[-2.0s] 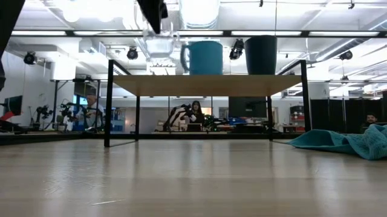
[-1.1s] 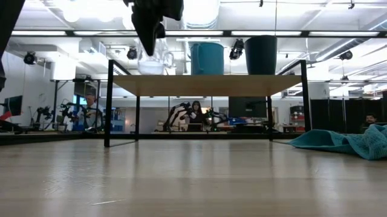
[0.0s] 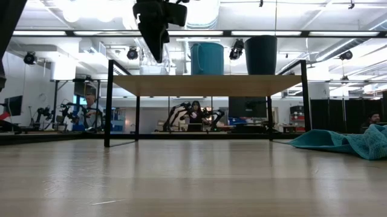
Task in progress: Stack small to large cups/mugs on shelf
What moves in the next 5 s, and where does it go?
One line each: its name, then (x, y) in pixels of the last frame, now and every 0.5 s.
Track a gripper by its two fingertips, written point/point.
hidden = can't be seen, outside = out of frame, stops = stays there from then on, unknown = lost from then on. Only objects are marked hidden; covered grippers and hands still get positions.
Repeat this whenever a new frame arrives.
robot's left gripper: (159, 60)/(158, 57) (147, 39)/(145, 36) outside outside outside outside (80, 7)/outside (88, 3)/outside (95, 19)/(88, 8) (84, 28)/(73, 17) (97, 61)/(91, 52)
robot's right gripper: outside outside outside outside outside outside outside outside outside outside (324, 15)/(320, 19)

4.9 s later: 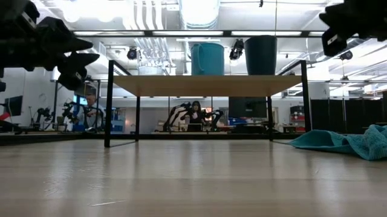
robot's left gripper: (96, 58)/(90, 49) (98, 66)/(92, 58) (99, 62)/(93, 54) (99, 64)/(93, 56) (100, 67)/(94, 59) stops
robot's right gripper: (326, 9)/(322, 14) (321, 24)/(317, 28) (316, 36)/(311, 40) (315, 43)/(311, 47) stops

